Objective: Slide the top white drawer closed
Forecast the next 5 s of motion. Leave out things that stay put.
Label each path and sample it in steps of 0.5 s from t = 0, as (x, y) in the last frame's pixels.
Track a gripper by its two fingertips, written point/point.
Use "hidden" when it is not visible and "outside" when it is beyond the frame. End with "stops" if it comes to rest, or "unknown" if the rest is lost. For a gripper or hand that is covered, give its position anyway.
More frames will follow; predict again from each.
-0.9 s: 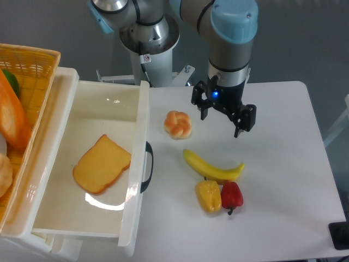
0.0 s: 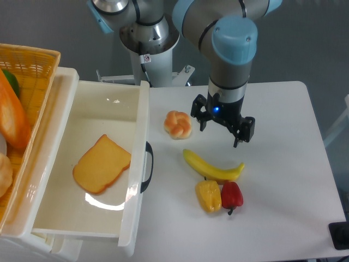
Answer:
white drawer with black handle: (96, 163) (96, 163) (96, 163) (96, 163) (95, 163) (92, 163) (85, 164) (76, 164) (65, 162) (55, 161) (47, 160)
slice of toast: (101, 165) (101, 165) (101, 165) (100, 165) (100, 165) (98, 165) (89, 166) (79, 166) (68, 164) (56, 163) hidden
gripper: (235, 143)/(204, 128) (233, 154)/(202, 140) (230, 165)/(199, 155) (209, 176)/(177, 170) (196, 179)/(164, 174) (192, 181)/(160, 175) (186, 181)/(154, 174) (175, 181)/(143, 173) (162, 181)/(130, 172) (149, 182)/(118, 171) (140, 183)/(109, 171)

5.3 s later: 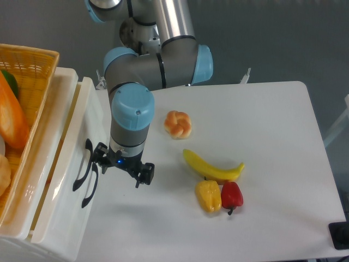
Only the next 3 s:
gripper: (137, 184)/(106, 171) (133, 184)/(102, 171) (133, 184)/(102, 171) (132, 183)/(101, 170) (137, 184)/(106, 171) (175, 182)/(146, 167) (232, 161)/(203, 144)

